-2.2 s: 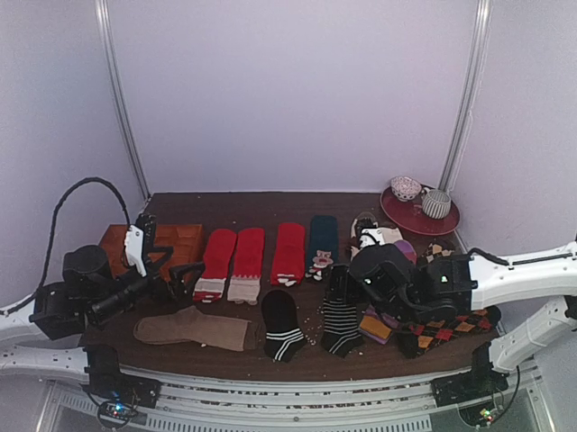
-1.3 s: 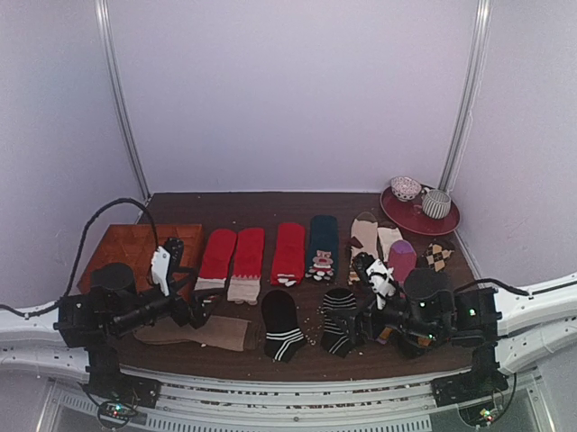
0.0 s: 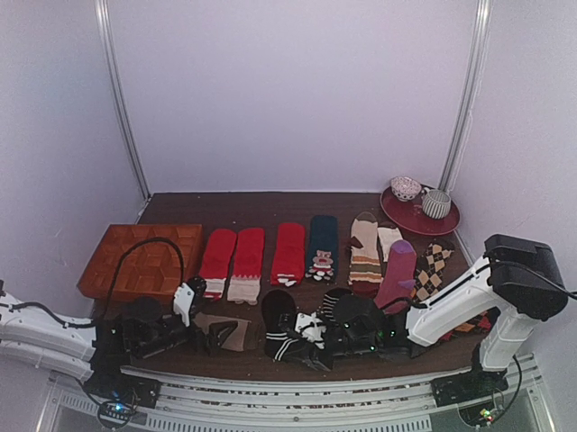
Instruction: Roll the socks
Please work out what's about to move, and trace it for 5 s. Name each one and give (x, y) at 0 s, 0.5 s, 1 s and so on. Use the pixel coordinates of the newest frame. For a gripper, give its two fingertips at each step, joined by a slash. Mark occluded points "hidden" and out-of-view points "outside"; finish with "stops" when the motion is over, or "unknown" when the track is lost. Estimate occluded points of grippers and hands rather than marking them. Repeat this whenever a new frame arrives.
left gripper: (238, 323)/(208, 301) (235, 321)/(206, 300) (235, 323)/(208, 302) (240, 332)/(218, 310) (250, 344)/(239, 318) (271, 347)/(266, 326) (281, 349)/(277, 330) (285, 348)/(281, 330) (284, 346)/(281, 332) (283, 344)/(281, 336) (282, 344)/(280, 339)
right gripper: (282, 329)/(289, 357) (272, 341)/(281, 362) (269, 344)/(278, 358) (275, 340)/(283, 348) (292, 333)/(299, 340) (298, 336)/(304, 342) (298, 337)/(305, 342) (298, 337)/(305, 342) (298, 336)/(305, 342) (299, 334)/(314, 345) (303, 330)/(325, 350)

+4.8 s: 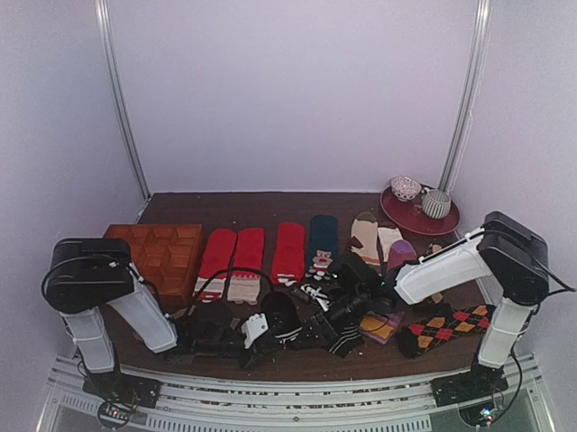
left gripper: (282, 344)/(280, 338) (282, 344)/(280, 339) (282, 344)/(279, 339) (282, 345)/(279, 339) (277, 356)/(271, 332) (277, 358)/(274, 328) (283, 353)/(282, 329) (286, 348)/(285, 331) (284, 348)/(284, 331) (282, 350)/(282, 331) (284, 354)/(284, 330)
right gripper: (301, 332)/(323, 347) (306, 328)/(328, 353) (291, 335)/(306, 353) (288, 339)/(296, 348) (292, 332)/(301, 340) (303, 333)/(309, 340) stops

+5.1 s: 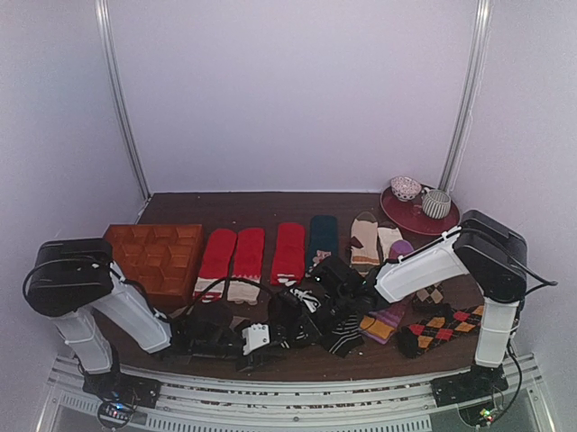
left gripper: (286, 355)/(285, 330) (288, 351)/(288, 332) (291, 345)/(290, 335) (294, 343)/(292, 337) (295, 343)/(293, 337) (294, 343)/(292, 337) (292, 344)/(289, 336) (276, 346)/(274, 330) (275, 354)/(274, 328) (286, 347)/(287, 330) (296, 346)/(297, 334)
right gripper: (306, 335)/(312, 341) (306, 335)/(312, 341) (306, 334)/(318, 344) (303, 334)/(322, 349) (297, 337)/(314, 355) (292, 337)/(305, 352) (288, 338)/(300, 350) (284, 338)/(293, 347) (299, 337)/(306, 344) (308, 337)/(316, 343) (309, 337)/(316, 344)

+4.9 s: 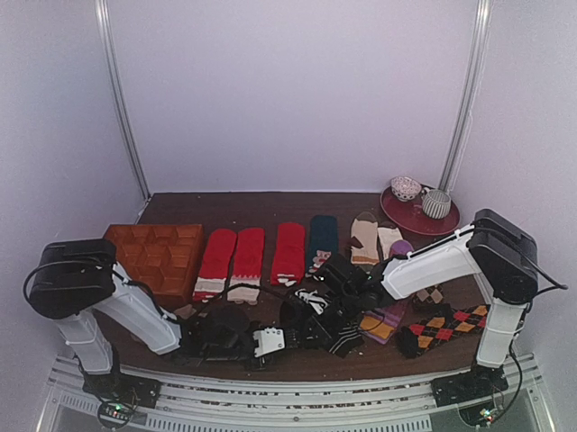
left gripper: (296, 347)/(297, 334) (297, 344)/(297, 336) (297, 341)/(296, 336) (296, 340)/(294, 335) (296, 340)/(294, 335) (289, 341)/(287, 330) (275, 336)/(270, 316) (289, 343)/(287, 324) (296, 348)/(296, 331) (294, 348)/(294, 336) (294, 347)/(292, 341)
right gripper: (309, 337)/(316, 344) (309, 337)/(316, 344) (315, 334)/(334, 351) (307, 335)/(328, 357) (298, 337)/(314, 354) (296, 336)/(306, 347) (299, 332)/(307, 341) (305, 338)/(312, 345) (307, 340)/(314, 347) (307, 340)/(315, 348) (309, 340)/(328, 352)

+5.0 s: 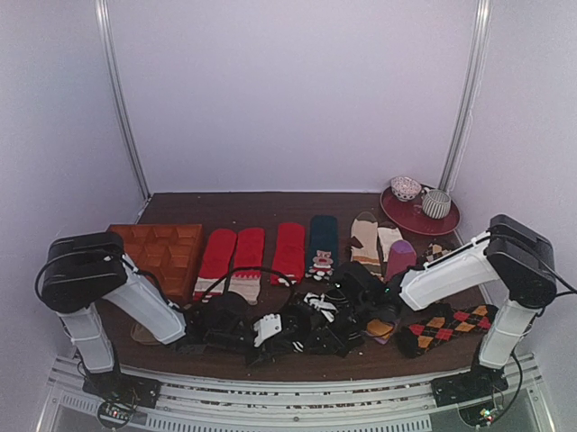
right gripper: (308, 340)/(327, 351) (316, 339)/(336, 357) (302, 341)/(321, 361) (293, 343)/(311, 360) (292, 343)/(308, 358) (292, 342)/(303, 354) (295, 339)/(303, 348) (303, 338)/(311, 345) (306, 337)/(314, 345) (307, 337)/(315, 345) (311, 335)/(323, 348)

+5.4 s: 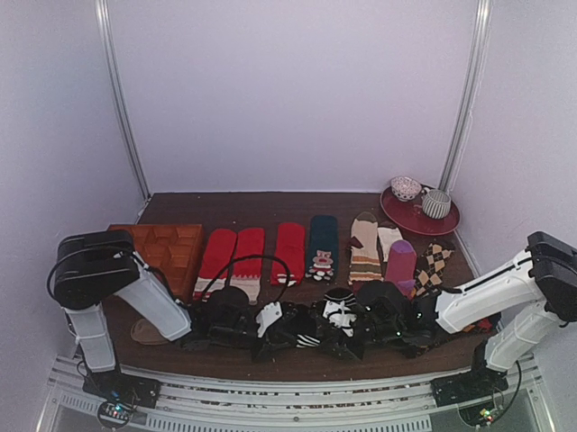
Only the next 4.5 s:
left gripper: (297, 341)/(295, 336) (298, 341)/(296, 336) (290, 342)/(288, 332) (280, 339)/(278, 320) (283, 339)/(284, 322) (292, 338)/(292, 326) (302, 337)/(300, 330) (303, 337)/(301, 331) (303, 337)/(301, 331) (284, 339)/(281, 327)
right gripper: (316, 333)/(333, 352) (305, 334)/(319, 352) (296, 336)/(306, 347) (305, 334)/(313, 342) (309, 334)/(316, 341) (311, 333)/(319, 341) (317, 331)/(333, 349) (311, 334)/(325, 353) (304, 334)/(316, 349) (299, 330)/(309, 340)

